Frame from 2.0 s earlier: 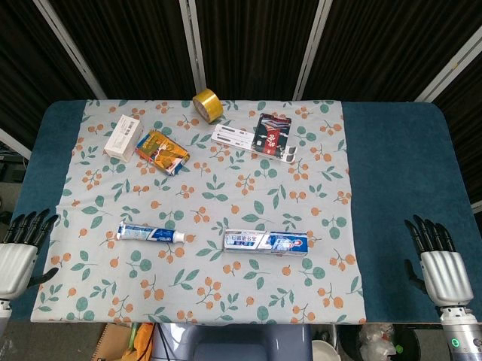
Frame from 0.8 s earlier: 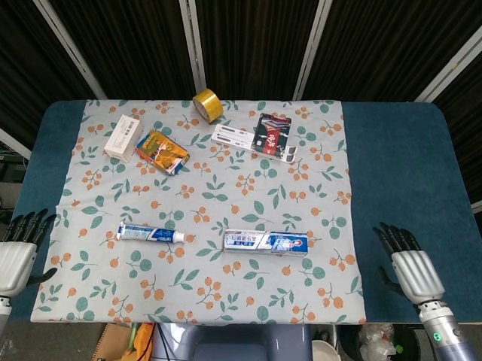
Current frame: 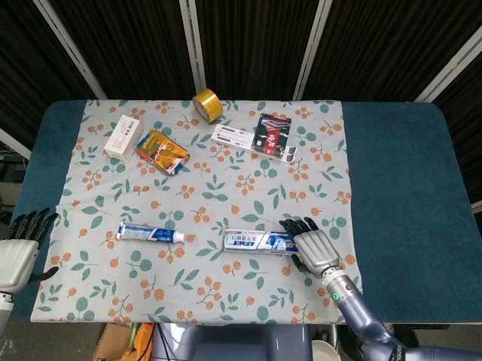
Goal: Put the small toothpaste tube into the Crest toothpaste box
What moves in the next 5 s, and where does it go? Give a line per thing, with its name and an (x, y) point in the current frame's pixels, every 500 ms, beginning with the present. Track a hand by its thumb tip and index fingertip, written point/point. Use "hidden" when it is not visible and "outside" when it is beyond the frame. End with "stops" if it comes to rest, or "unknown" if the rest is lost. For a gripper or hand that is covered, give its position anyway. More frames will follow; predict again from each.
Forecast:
Crest toothpaste box: (266, 242) (266, 246) (267, 245) (279, 241) (284, 239) (286, 238) (287, 236) (287, 236) (287, 236) (289, 235) (292, 234)
small toothpaste tube: (151, 233) (151, 233) (151, 233) (151, 233) (151, 233) (151, 233) (151, 236) (154, 207) (185, 195) (221, 203) (248, 207)
left robot hand: (59, 268)/(58, 214) (59, 268)/(57, 214) (60, 266)/(56, 212) (87, 244)/(90, 204) (125, 245)/(135, 215) (137, 249)/(147, 222) (138, 248)/(149, 226) (140, 216)/(152, 196) (165, 199)/(184, 182) (201, 202)/(221, 189) (232, 206)/(251, 196)
right robot hand: (293, 255)/(279, 221) (281, 259)/(270, 231) (282, 260)/(276, 236) (294, 257)/(289, 232) (299, 255)/(294, 229) (300, 254)/(296, 228) (300, 253)/(297, 227) (300, 252)/(297, 226) (300, 253)/(297, 226) (301, 252)/(298, 225) (302, 251)/(301, 223)

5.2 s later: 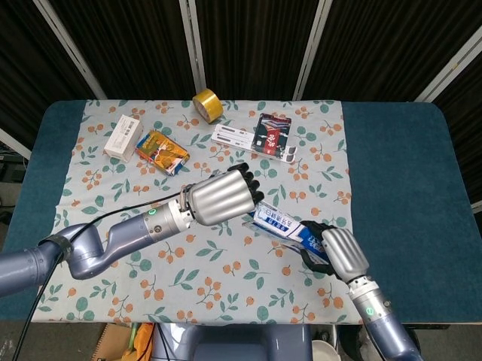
Crest toothpaste box: (293, 233) (301, 226) (307, 216) (313, 201) (353, 177) (408, 152) (388, 157) (395, 157) (438, 149) (457, 148) (394, 170)
small toothpaste tube: (258, 209) (277, 201) (291, 190) (296, 179) (345, 152) (409, 128) (386, 142) (393, 144) (438, 139) (458, 142) (394, 168)
left robot hand: (242, 207)/(261, 199) (281, 210)/(314, 186) (299, 210)/(327, 189) (209, 203)/(230, 180) (110, 219)/(119, 184) (86, 238)/(87, 197) (86, 246)/(87, 204) stops
right robot hand: (303, 250)/(301, 223) (304, 242)/(310, 213) (306, 234)/(317, 206) (319, 219)/(323, 192) (354, 202)/(369, 177) (401, 187)/(428, 165) (398, 189)/(415, 164) (406, 187)/(422, 163) (446, 182)/(460, 160) (468, 182)/(476, 161) (405, 192)/(420, 165)

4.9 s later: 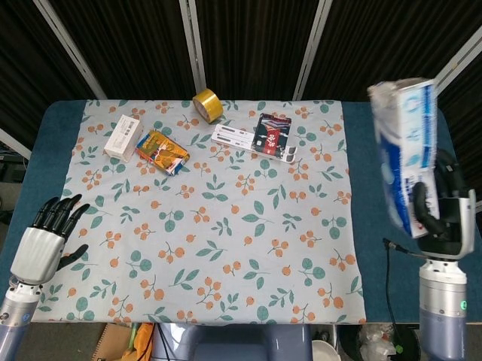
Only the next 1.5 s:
Crest toothpaste box: (408, 159) (321, 232) (303, 256) (303, 265)
small toothpaste tube: (407, 156) (320, 231) (302, 256) (302, 265)
right robot hand: (419, 183)/(437, 156) (331, 240)/(329, 217) (313, 266)/(308, 241) (315, 277)/(309, 236)

